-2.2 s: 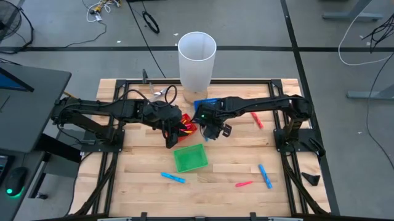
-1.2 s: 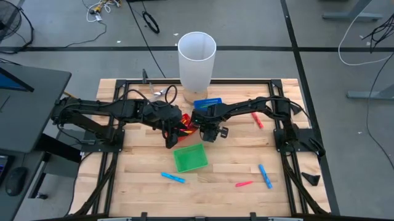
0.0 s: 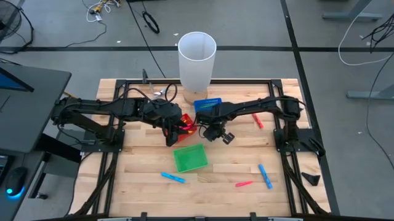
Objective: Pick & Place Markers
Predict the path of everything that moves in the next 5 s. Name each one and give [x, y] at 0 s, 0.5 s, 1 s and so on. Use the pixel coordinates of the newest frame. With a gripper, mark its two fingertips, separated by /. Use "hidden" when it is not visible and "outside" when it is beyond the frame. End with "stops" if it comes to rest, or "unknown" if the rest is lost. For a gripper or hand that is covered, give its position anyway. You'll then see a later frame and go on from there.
robot's right gripper: [215, 135]/[215, 135] [210, 110]/[210, 109] [209, 106]/[209, 105] [210, 108]/[208, 103] [209, 109]/[207, 103] [222, 122]/[222, 116] [232, 138]/[232, 131] [236, 153]/[235, 146] [246, 172]/[245, 165] [254, 182]/[251, 175] [248, 190]/[246, 183]

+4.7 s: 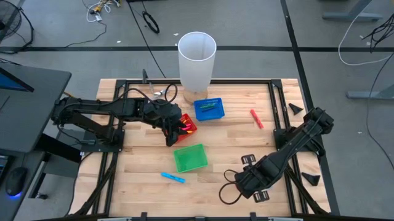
robot's right gripper: [251, 185]/[248, 178] [249, 189]/[247, 182] [246, 186]/[244, 179] [246, 186]/[244, 179] [244, 183]/[243, 180] [246, 180]/[246, 180] [243, 169]/[243, 169] [237, 150]/[237, 149] [227, 134]/[227, 133] [217, 118]/[217, 117] [210, 99]/[210, 99]

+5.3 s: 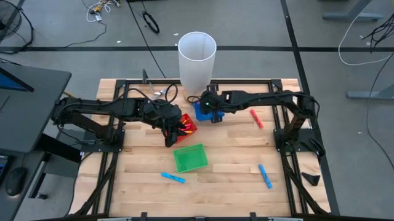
robot's right gripper: [208, 102]/[208, 102] [209, 110]/[209, 109] [210, 114]/[209, 109] [211, 114]/[212, 108] [226, 117]/[230, 112] [226, 117]/[231, 113] [236, 112]/[241, 108] [255, 120]/[260, 117] [259, 121]/[265, 119] [257, 124]/[262, 121] [257, 127]/[260, 125]

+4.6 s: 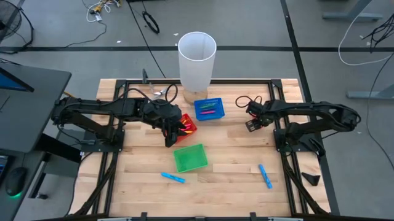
red marker: [257, 119] [255, 119] [254, 120] hidden [232, 126] [208, 118] [205, 112] [206, 118] [207, 122] stops
robot's left gripper: [186, 129]/[187, 134] [186, 129]/[187, 134] [186, 129]/[187, 134] [186, 129]/[187, 134] [186, 129]/[187, 134] [194, 125]/[194, 131] [200, 121]/[200, 126] [201, 119]/[201, 125] [201, 122]/[201, 128] [201, 127]/[200, 133] [201, 126]/[201, 129]
robot's right gripper: [256, 125]/[261, 123] [257, 127]/[259, 126] [255, 127]/[257, 126] [253, 130]/[254, 129] [237, 135]/[238, 134] [209, 126]/[210, 125] [205, 121]/[205, 119] [197, 128]/[198, 126] [199, 132]/[199, 131] [195, 132]/[196, 130] [195, 131]/[195, 130]

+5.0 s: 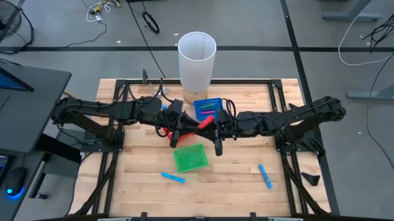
red marker: [205, 123] [204, 123] [197, 129] [179, 130] [188, 143] [193, 154] [193, 159] stops
robot's left gripper: [201, 126]/[201, 129] [201, 127]/[201, 129] [196, 131]/[196, 133] [183, 136]/[183, 137] [186, 145]/[186, 147] [189, 156]/[190, 158] [187, 158]/[188, 162] [190, 155]/[191, 161] [193, 145]/[193, 152] [186, 143]/[185, 150] [186, 145]/[185, 152]
robot's right gripper: [195, 131]/[195, 130] [195, 133]/[196, 131] [201, 150]/[201, 144] [206, 157]/[206, 152] [210, 154]/[208, 149] [220, 149]/[218, 144] [221, 150]/[219, 144] [225, 148]/[224, 143] [230, 145]/[232, 142] [248, 150]/[254, 146] [265, 157]/[274, 153]

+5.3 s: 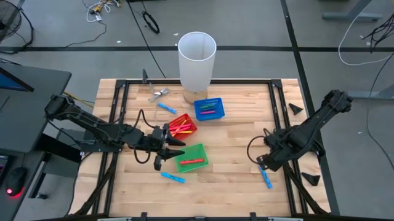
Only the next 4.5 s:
blue marker: [265, 176] [265, 176] [265, 176] [264, 177] [262, 175] [245, 164] [223, 152] [209, 145] [202, 138] [194, 136]
robot's left gripper: [186, 145]/[185, 152] [186, 145]/[185, 152] [186, 145]/[185, 152] [186, 145]/[185, 152] [186, 145]/[185, 152] [186, 144]/[185, 151] [186, 144]/[185, 150] [186, 141]/[186, 147] [190, 134]/[190, 141] [193, 133]/[193, 139]
robot's right gripper: [268, 164]/[277, 160] [261, 173]/[270, 170] [262, 179]/[270, 175] [262, 184]/[267, 181] [264, 182]/[266, 181] [247, 169]/[248, 167] [222, 156]/[222, 154] [207, 149]/[207, 147] [202, 143]/[202, 141] [190, 141]/[191, 139]

